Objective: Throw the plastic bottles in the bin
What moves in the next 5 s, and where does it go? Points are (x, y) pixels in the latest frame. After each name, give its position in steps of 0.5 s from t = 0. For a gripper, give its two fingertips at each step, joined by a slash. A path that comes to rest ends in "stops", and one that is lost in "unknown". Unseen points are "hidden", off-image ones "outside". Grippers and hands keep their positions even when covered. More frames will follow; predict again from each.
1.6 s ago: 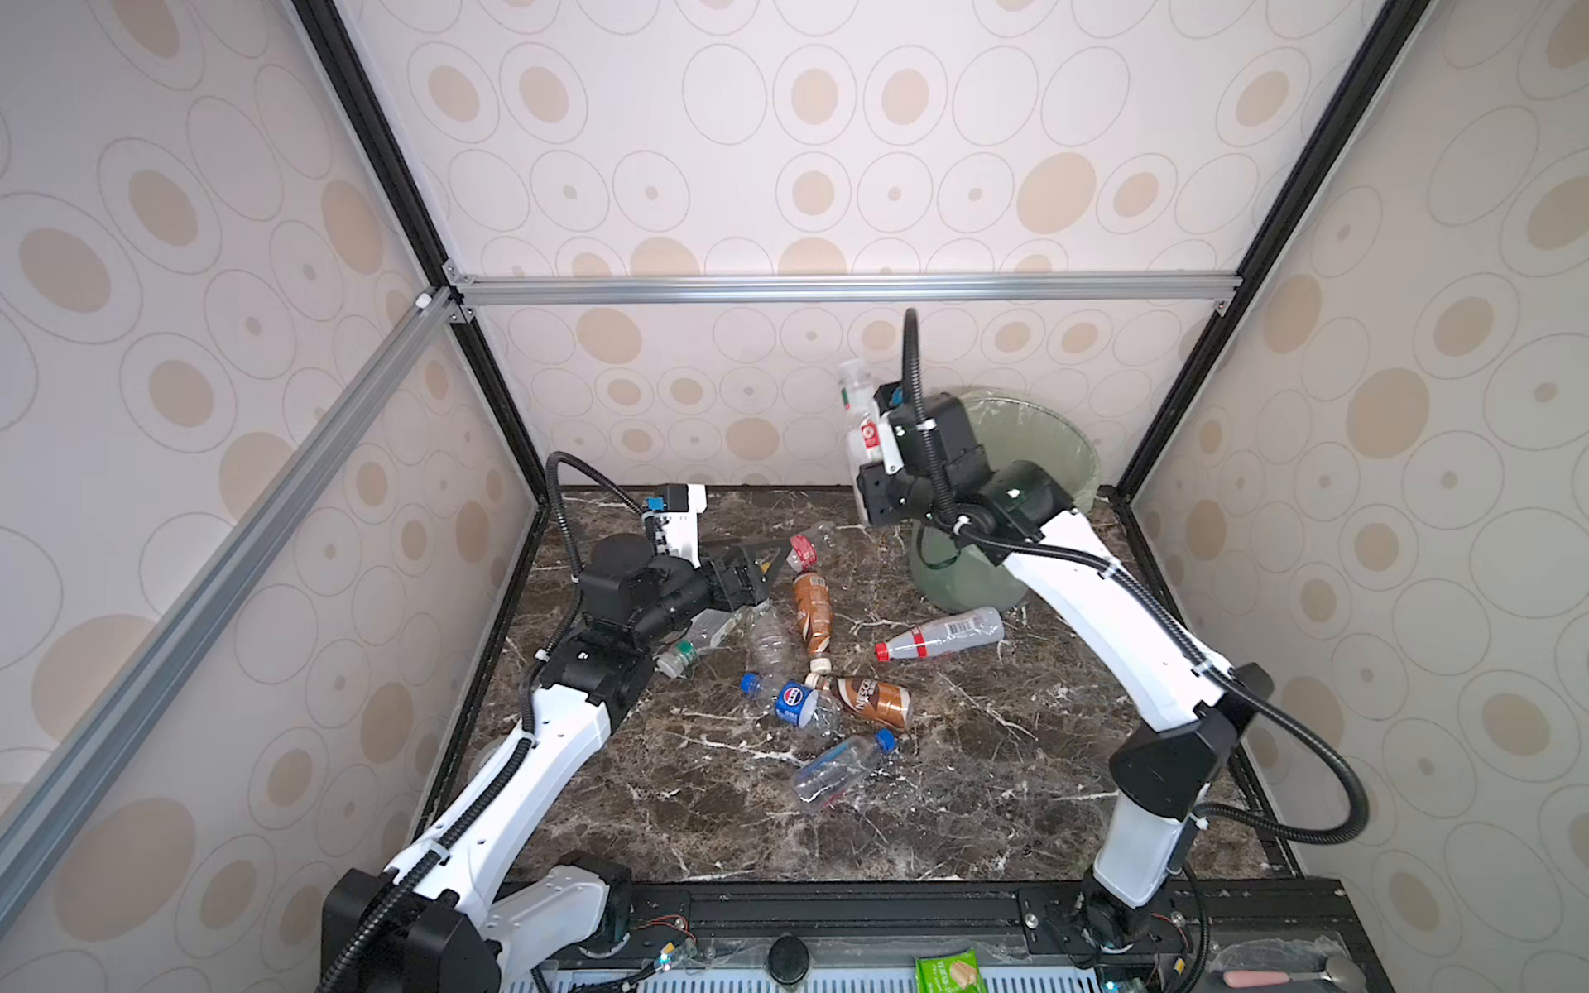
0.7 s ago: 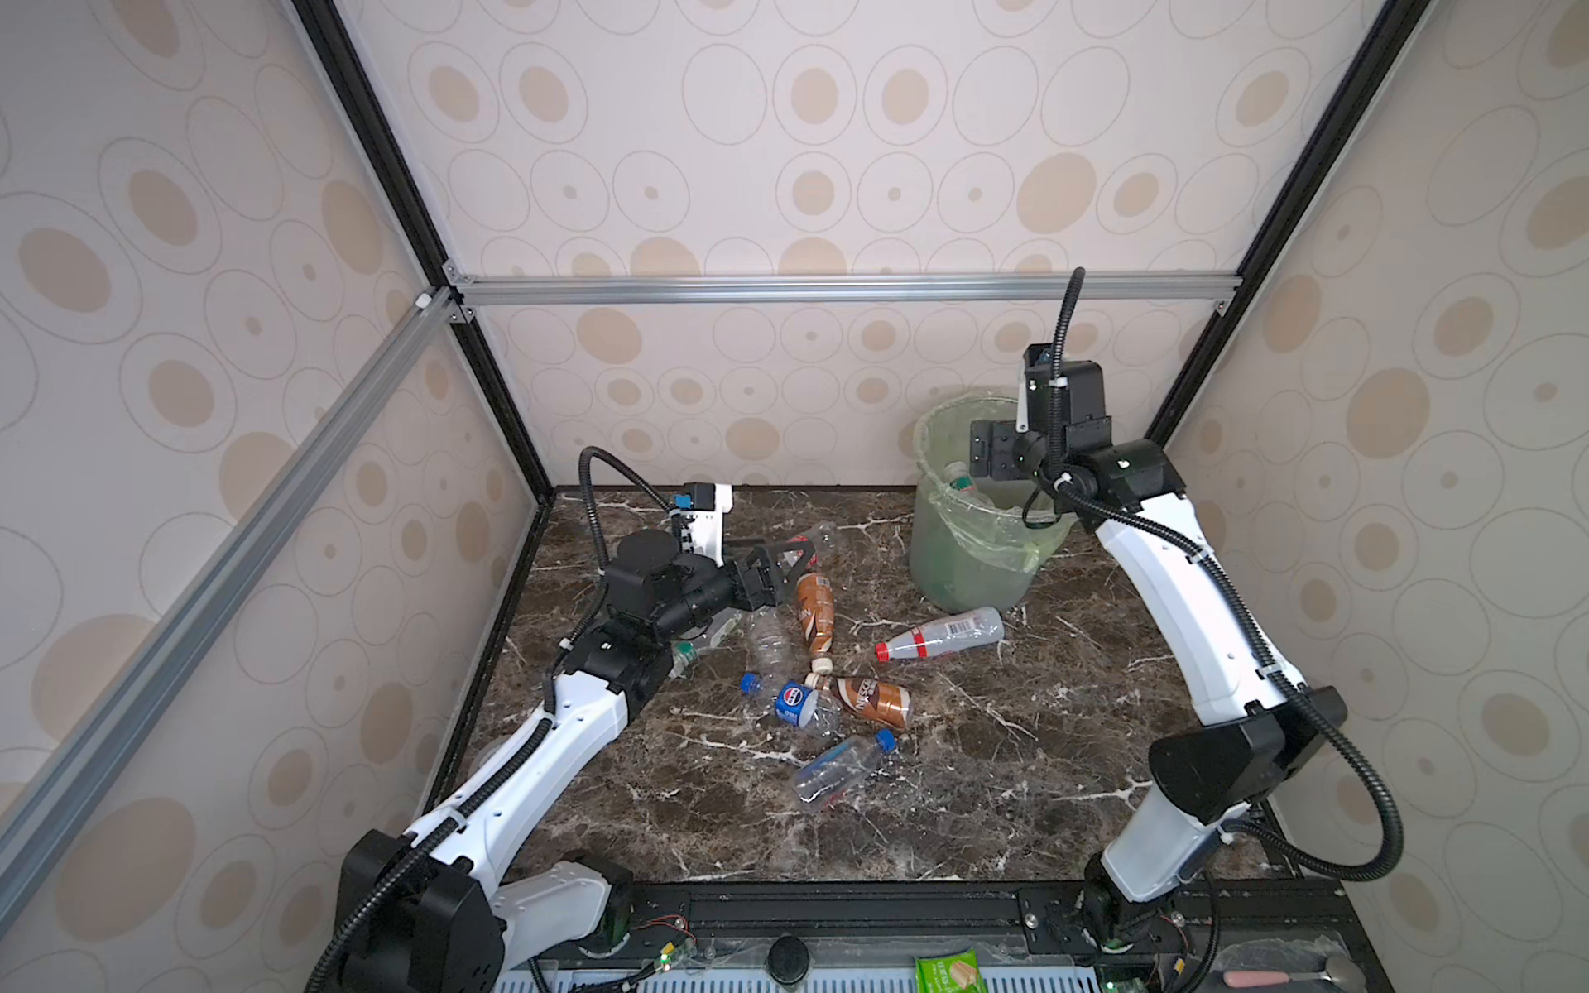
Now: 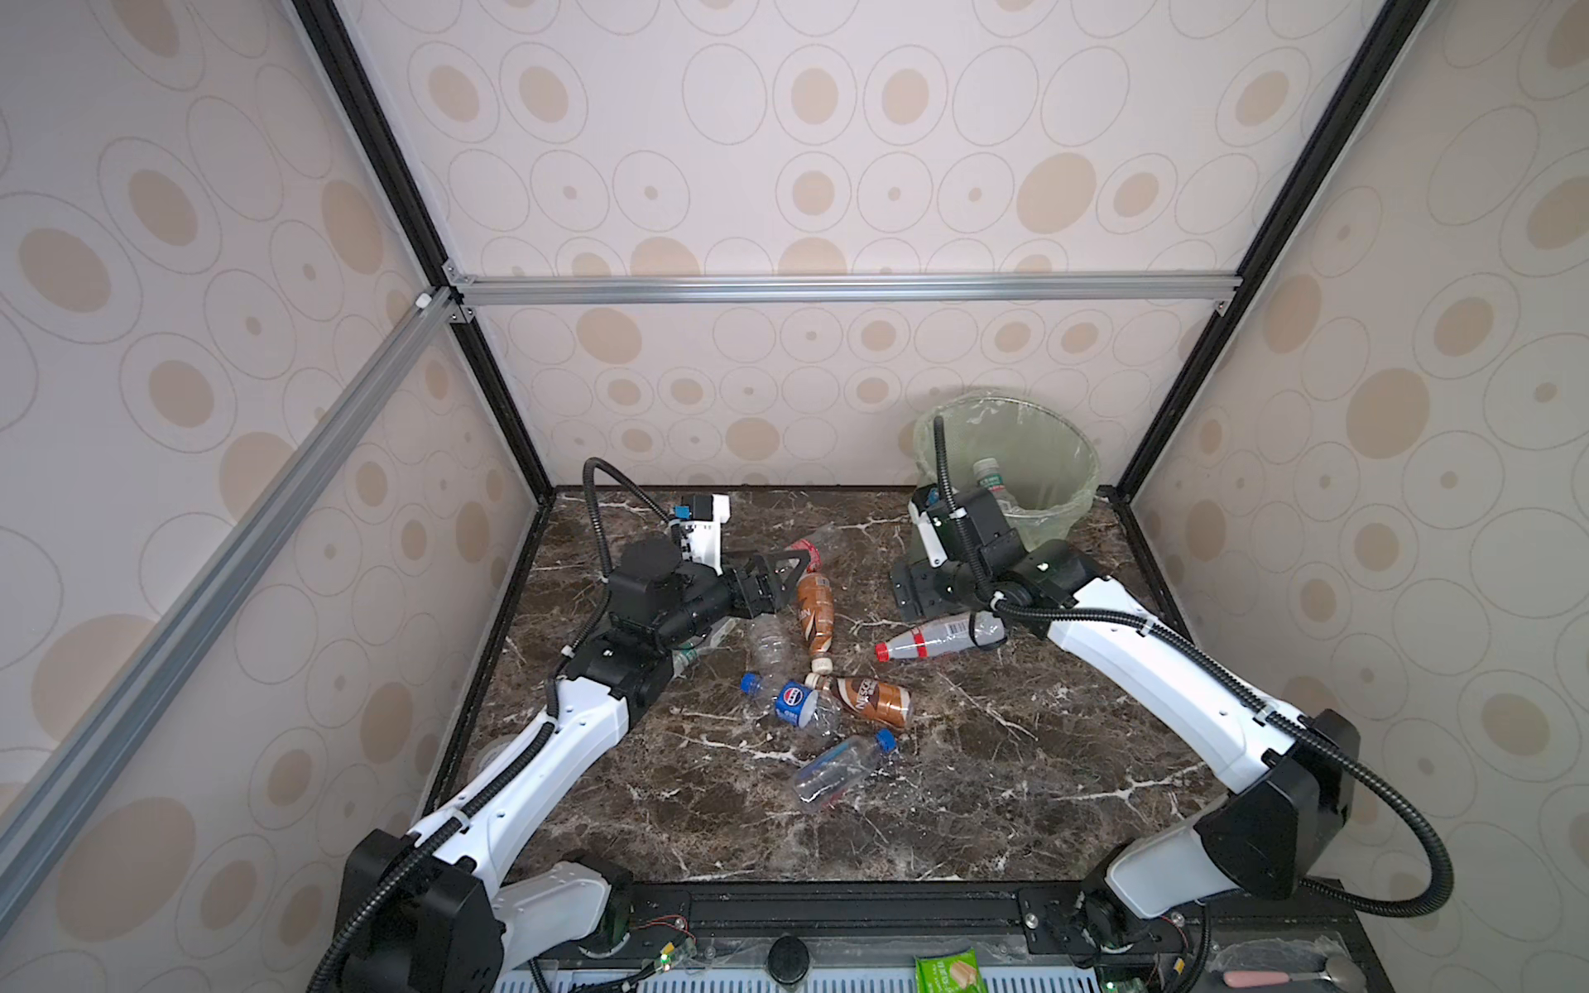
brown coffee bottle: (812, 616) (814, 617) (816, 617) (821, 599) (850, 522) (1028, 367) hidden hidden hidden hidden hidden
robot's left gripper: (760, 555)/(806, 555) (730, 579)/(769, 567) (723, 591)/(759, 575) (713, 618)/(754, 595) (745, 547)/(793, 538) (792, 520)/(842, 523) (789, 524)/(840, 526) (705, 557)/(750, 537) (679, 600)/(713, 569) stops
robot's right gripper: (893, 587)/(956, 565) (818, 628)/(873, 609) (792, 612)/(837, 601) (796, 615)/(824, 609) (825, 510)/(857, 503) (1017, 355)/(1060, 357) (969, 410)/(1042, 411) (848, 490)/(910, 476) (766, 613)/(819, 591) (753, 650)/(803, 626) (759, 649)/(786, 636)

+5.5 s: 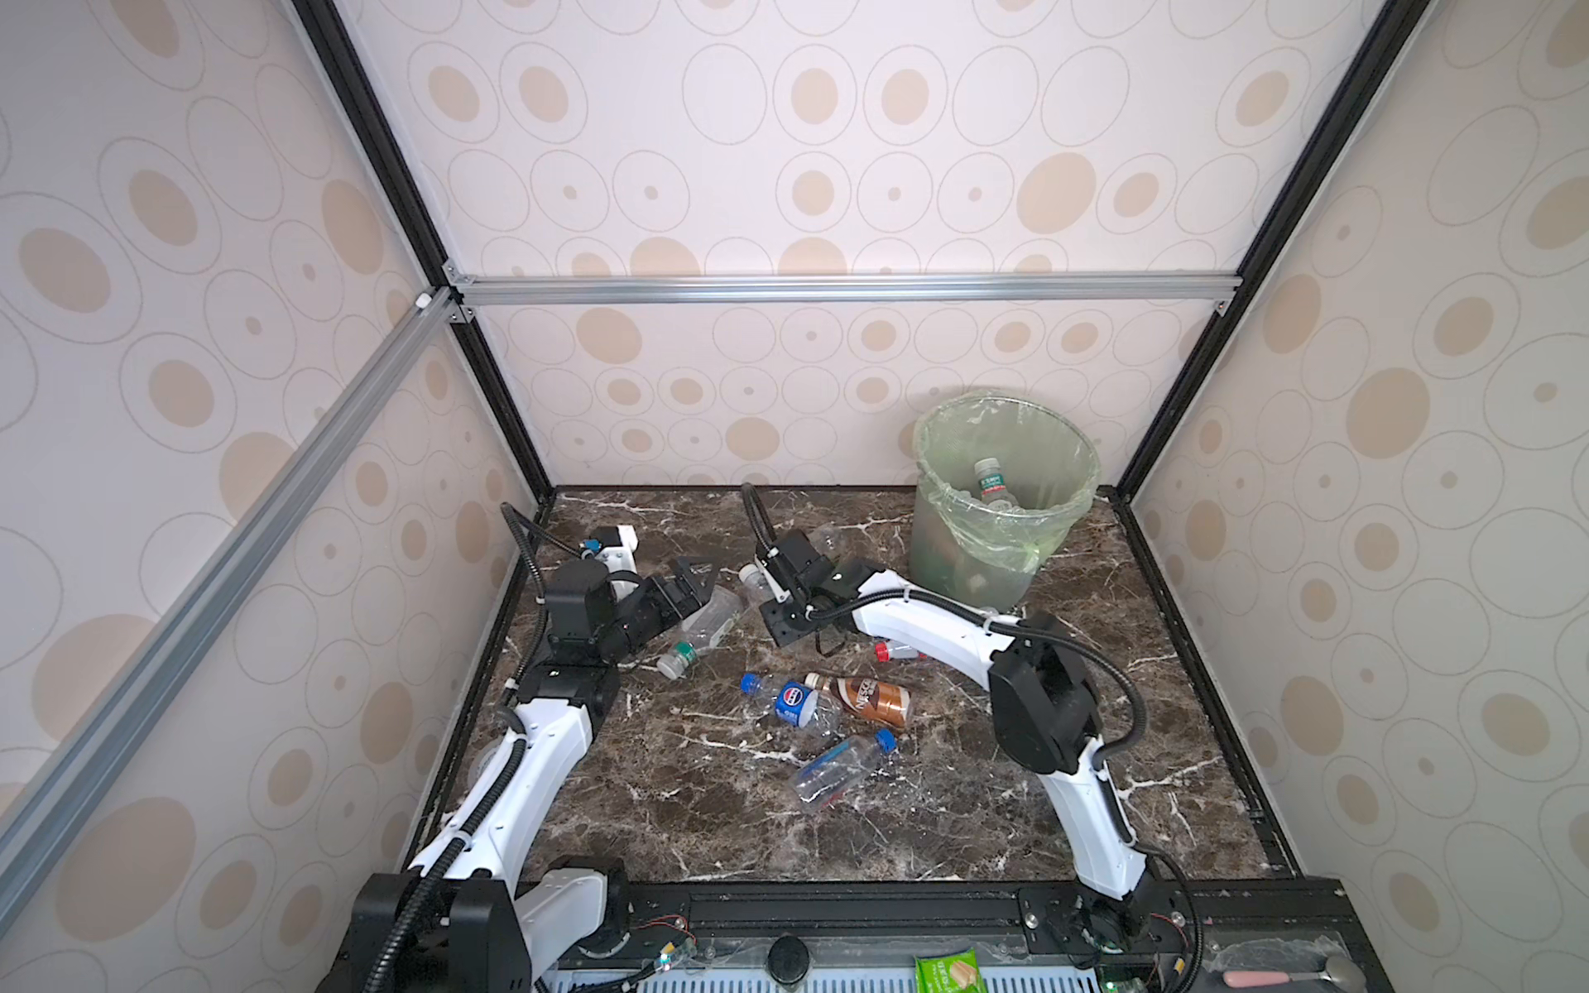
clear bottle with white cap: (770, 606) (862, 465) (1006, 378) hidden hidden hidden hidden hidden hidden hidden hidden
brown coffee bottle: (864, 698) (864, 698) (864, 698) (864, 698) (864, 698) (864, 698) (864, 698) (864, 698) (863, 692) (862, 673) (879, 583)
robot's left gripper: (683, 587)/(720, 562) (755, 537)/(798, 527) (817, 508)/(864, 509) (818, 514)/(865, 514) (800, 530)/(850, 526) (746, 571)/(789, 554) (752, 573)/(792, 556) (755, 578)/(794, 560) (756, 578)/(795, 561) (757, 578)/(795, 561) (764, 541)/(802, 528)
robot's right gripper: (769, 625)/(795, 612) (842, 490)/(873, 480) (1035, 365)/(1079, 364) (989, 440)/(1060, 438) (943, 456)/(1012, 445) (862, 602)/(913, 566) (870, 688)/(910, 648) (866, 711)/(900, 676) (865, 719)/(893, 689) (870, 711)/(893, 688) (871, 609)/(899, 590)

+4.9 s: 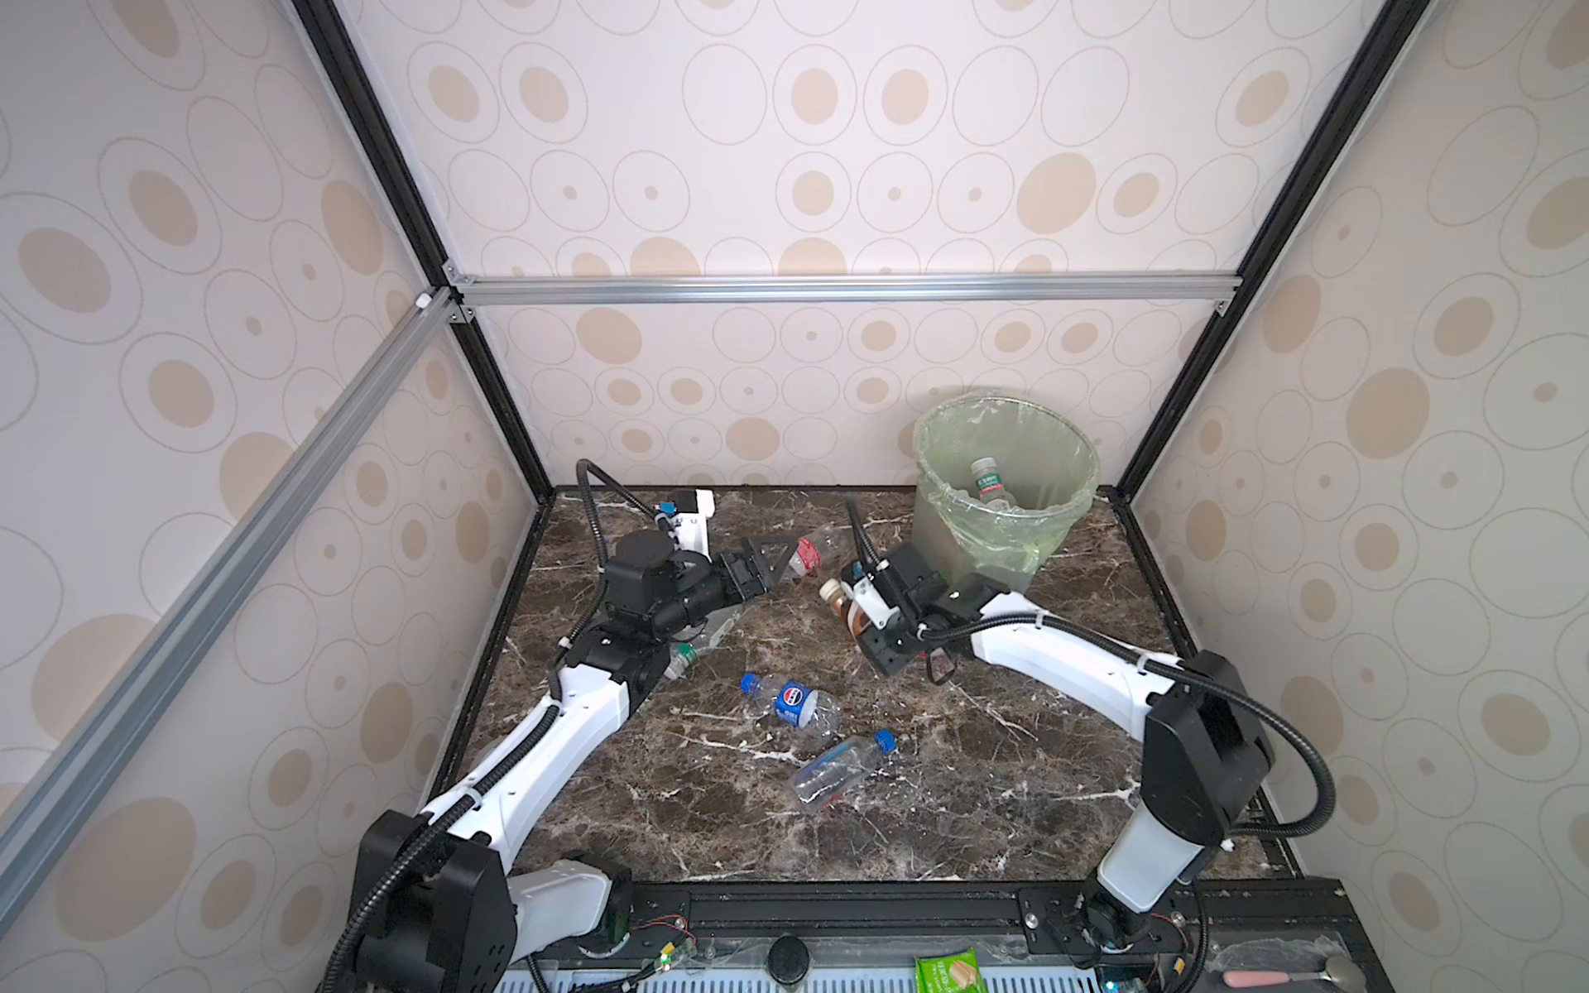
brown coffee bottle: (862, 623) (951, 422) (1030, 379) (1006, 453) (984, 495) (980, 497) (977, 499) hidden hidden hidden hidden
clear bottle with green label: (703, 633) (703, 633) (703, 633) (703, 633) (703, 633) (703, 633) (703, 633) (732, 598) (822, 541) (852, 526) (864, 516)
robot's left gripper: (759, 556)/(797, 542) (827, 492)/(868, 490) (844, 485)/(888, 486) (844, 496)/(890, 496) (750, 527)/(811, 522) (677, 602)/(737, 600) (674, 631)/(727, 633) (715, 627)/(744, 627) (818, 549)/(844, 555) (851, 532)/(877, 541) (845, 527)/(887, 541)
robot's right gripper: (868, 650)/(893, 630) (942, 455)/(979, 443) (1046, 365)/(1098, 364) (1009, 419)/(1087, 417) (902, 484)/(971, 466) (832, 574)/(891, 552) (837, 586)/(896, 565) (850, 575)/(909, 563) (846, 502)/(904, 503) (839, 491)/(891, 494) (849, 482)/(879, 486)

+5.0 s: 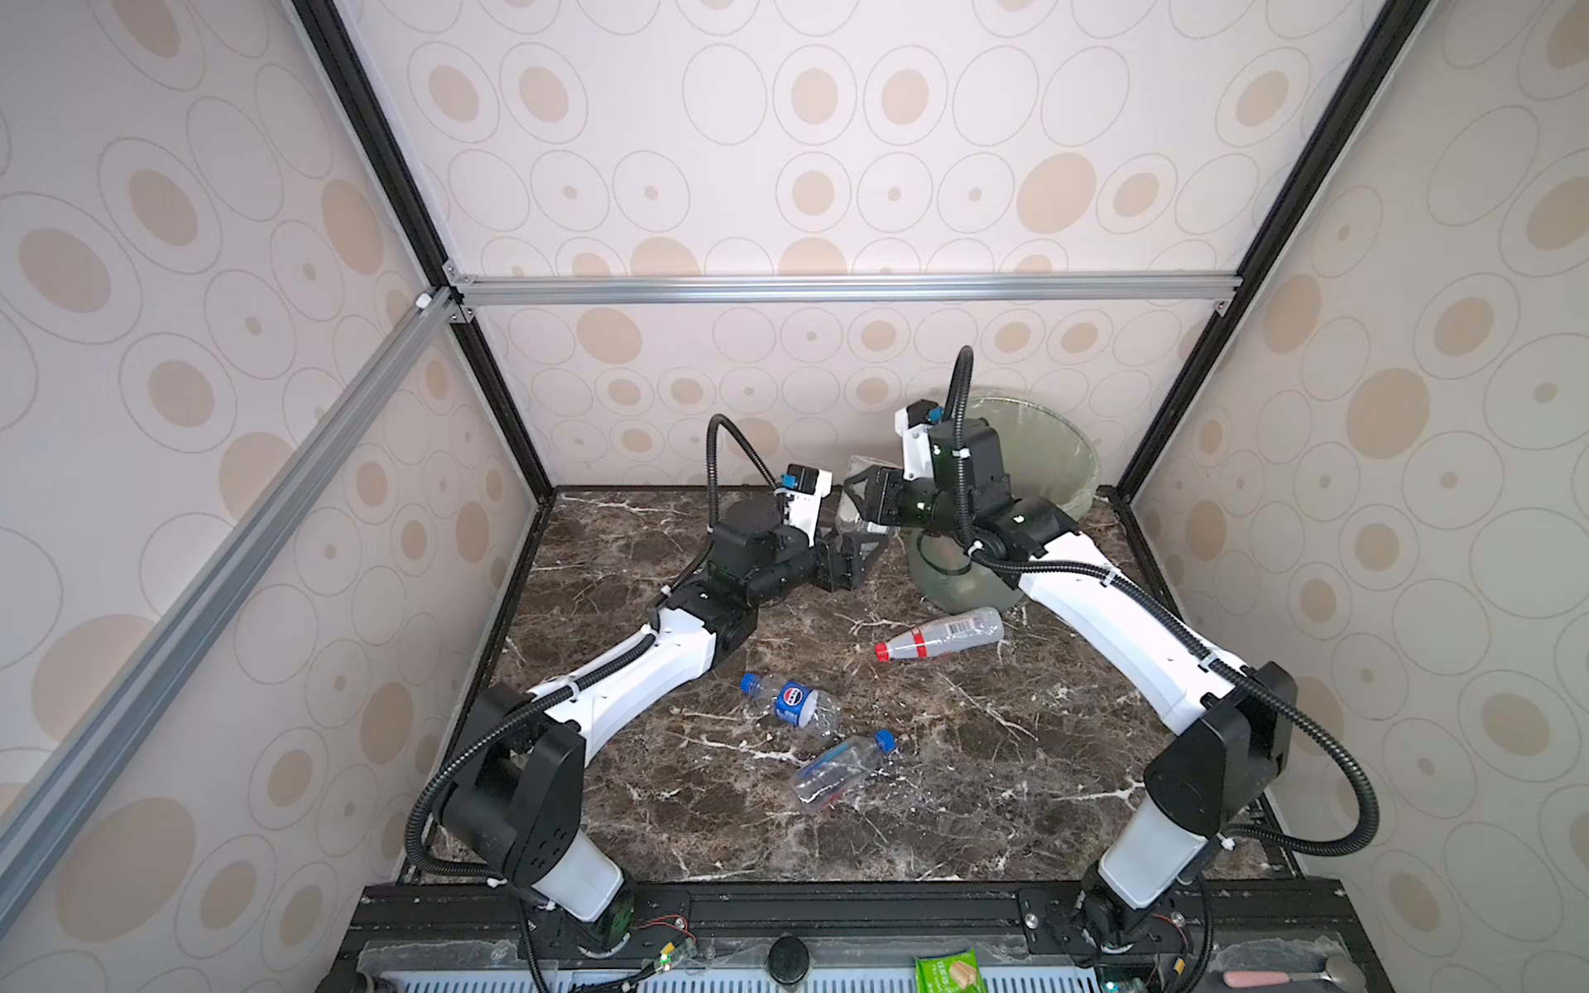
clear bottle with green label: (864, 516) (1008, 428) (1035, 407) (968, 467) hidden hidden hidden hidden hidden hidden hidden
red-label bottle with yellow cap: hidden hidden hidden hidden (799, 559) (799, 559) (799, 559) (801, 560) (806, 563) (829, 514) (837, 469)
robot's left gripper: (845, 527)/(887, 541) (855, 526)/(905, 547) (895, 505)/(948, 536) (883, 522)/(937, 552) (833, 518)/(891, 534) (790, 523)/(844, 532) (780, 535)/(830, 551) (790, 556)/(822, 570) (798, 573)/(826, 584) (813, 520)/(842, 526) (828, 477)/(858, 484)
robot's right gripper: (849, 483)/(879, 486) (957, 401)/(994, 403) (1109, 314)/(1162, 322) (983, 405)/(1060, 403) (993, 401)/(1073, 402) (910, 501)/(974, 496) (897, 525)/(958, 522) (898, 524)/(959, 522) (900, 525)/(962, 524) (896, 510)/(954, 521) (869, 440)/(919, 459)

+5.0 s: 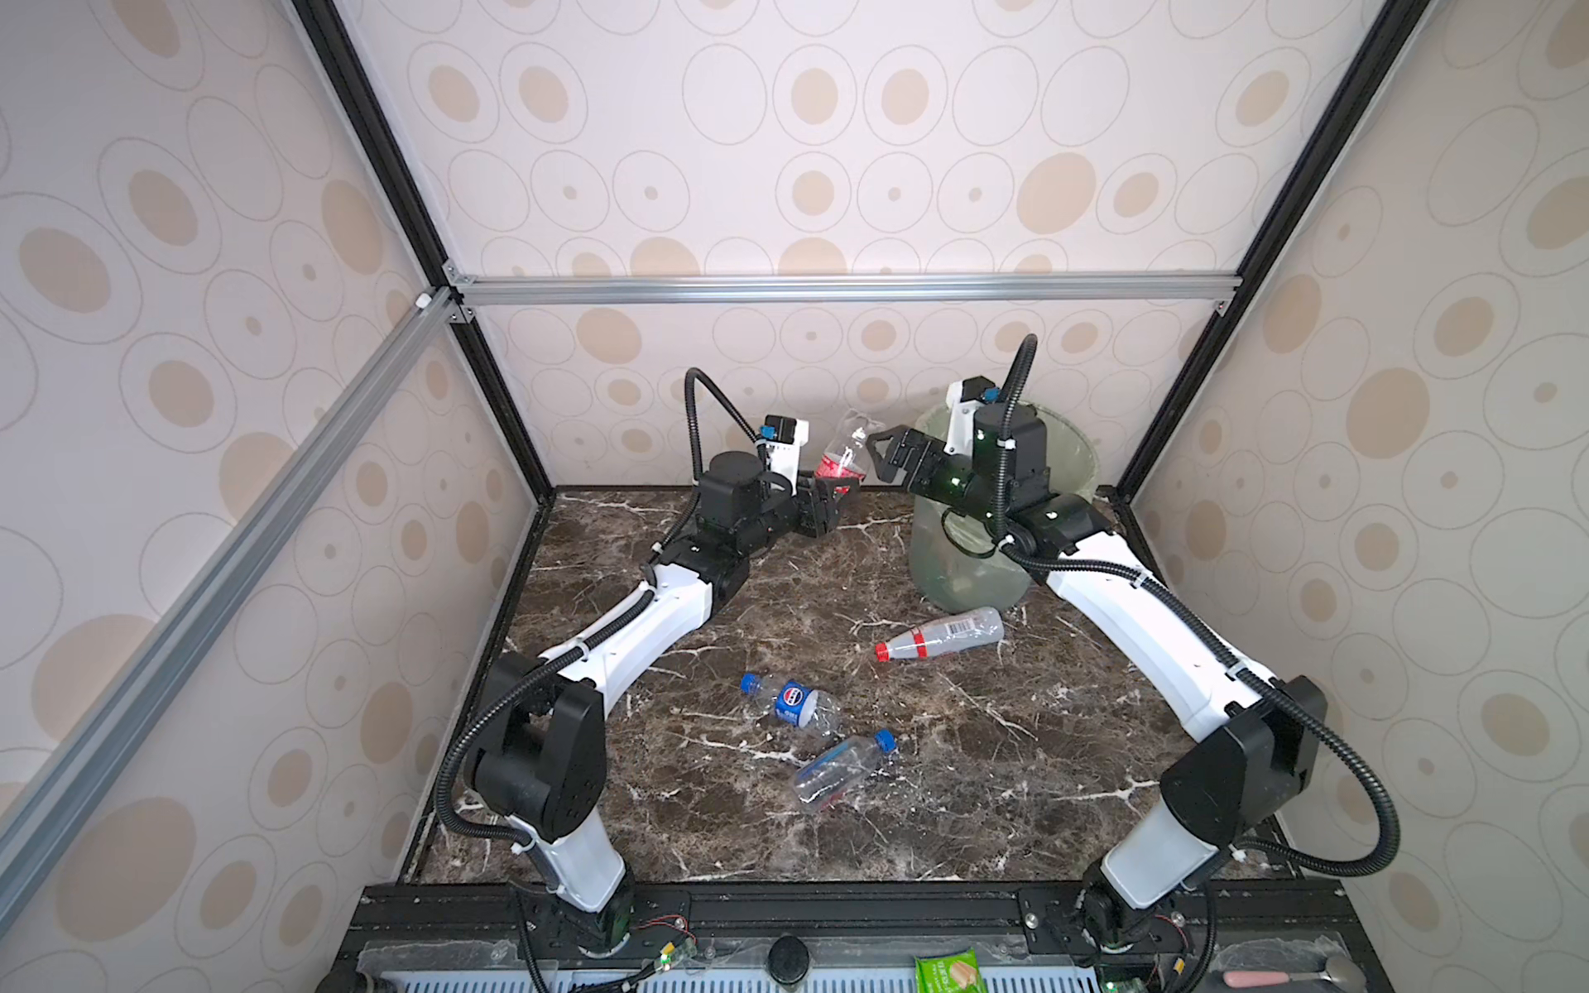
red-label bottle with yellow cap: (837, 469) (859, 477) (911, 450) (1043, 382) (1023, 412) (1010, 496) stops
robot's left gripper: (828, 477)/(858, 484) (848, 486)/(878, 495) (841, 482)/(890, 497) (864, 486)/(917, 508) (869, 494)/(922, 517) (867, 528)/(919, 554) (877, 596)/(923, 630) (870, 627)/(909, 660) (879, 641)/(901, 663) (885, 648)/(900, 663) (890, 653)/(903, 666)
robot's right gripper: (869, 440)/(919, 459) (859, 435)/(891, 451) (878, 428)/(906, 441) (1042, 339)/(1088, 347) (1015, 365)/(1083, 374) (1013, 386)/(1092, 392) (995, 499)/(1067, 502) (1024, 512)/(1093, 523) (1022, 514)/(1087, 528) (1014, 531)/(1078, 546) (1013, 538)/(1077, 554)

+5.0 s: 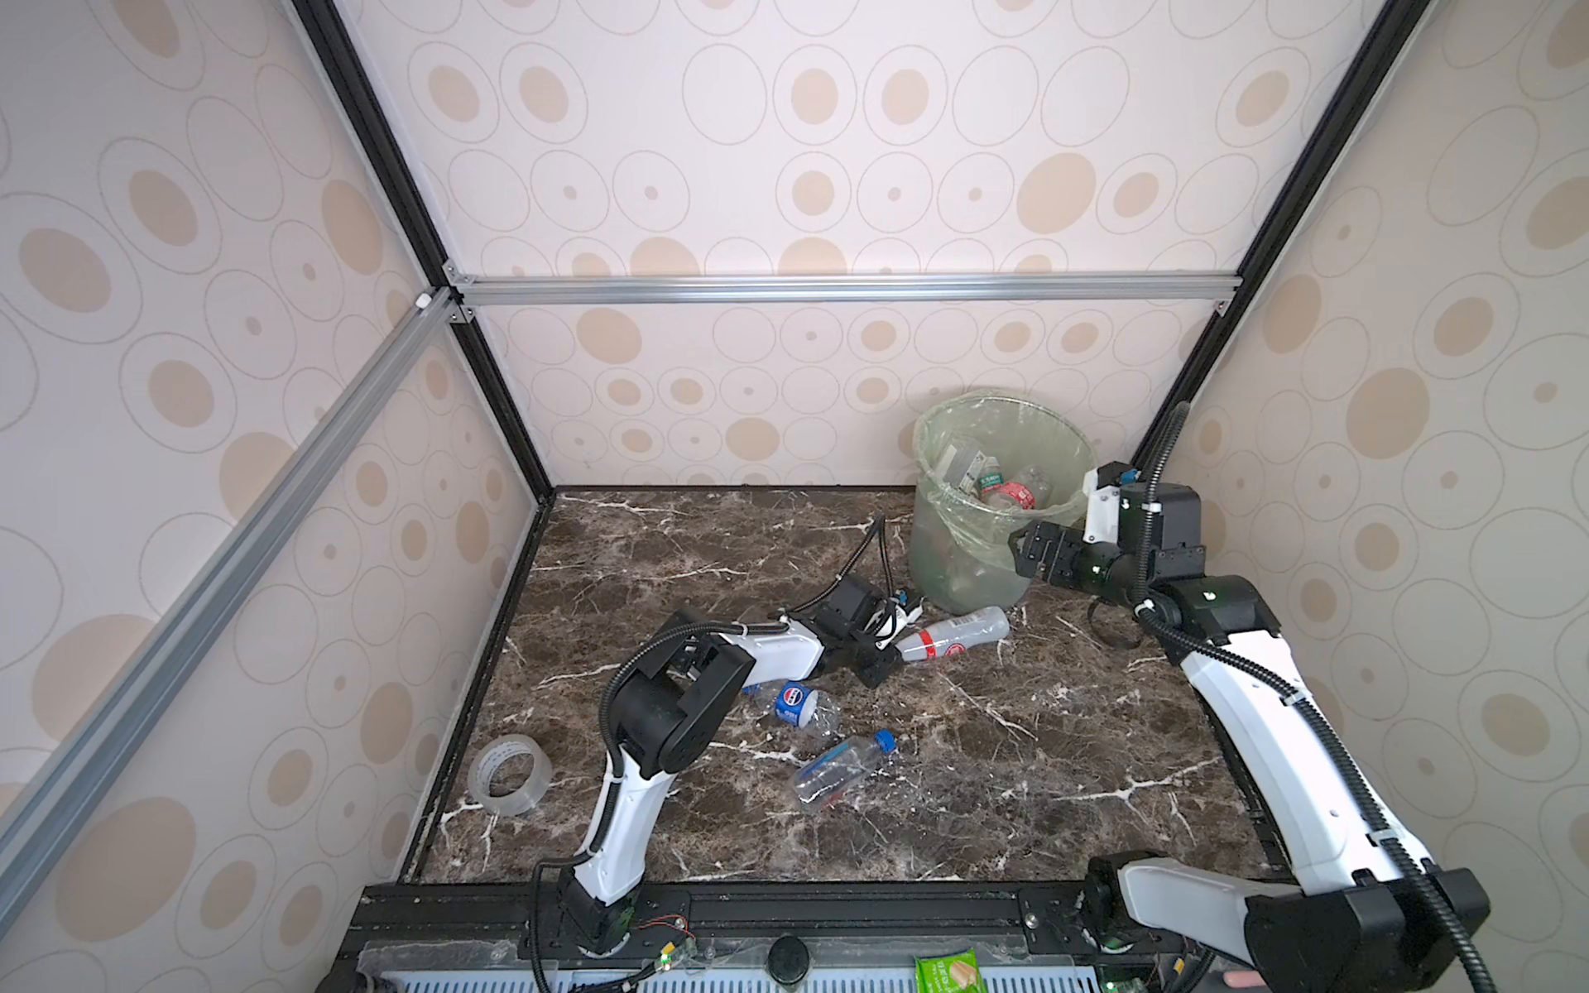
whitish bottle with red cap: (948, 638) (943, 638) (914, 619) (865, 563) (845, 510) (850, 483) (852, 479) (911, 434) (1149, 313) (1008, 454) (978, 489)
robot's left gripper: (890, 653)/(903, 666) (885, 660)/(897, 673) (850, 643)/(863, 654) (809, 599)/(824, 607) (802, 554)/(819, 561) (804, 534)/(820, 541) (800, 529)/(832, 542) (831, 504)/(884, 534) (856, 488)/(910, 524) (853, 501)/(907, 536) (851, 500)/(906, 535)
robot's right gripper: (1013, 538)/(1077, 554) (1003, 555)/(1062, 574) (990, 554)/(1044, 576) (905, 548)/(955, 569) (869, 479)/(914, 505) (844, 452)/(879, 478) (842, 453)/(855, 463) (902, 396)/(920, 402) (1129, 279)/(1164, 285) (1000, 429)/(1067, 424) (1029, 393)/(1109, 391)

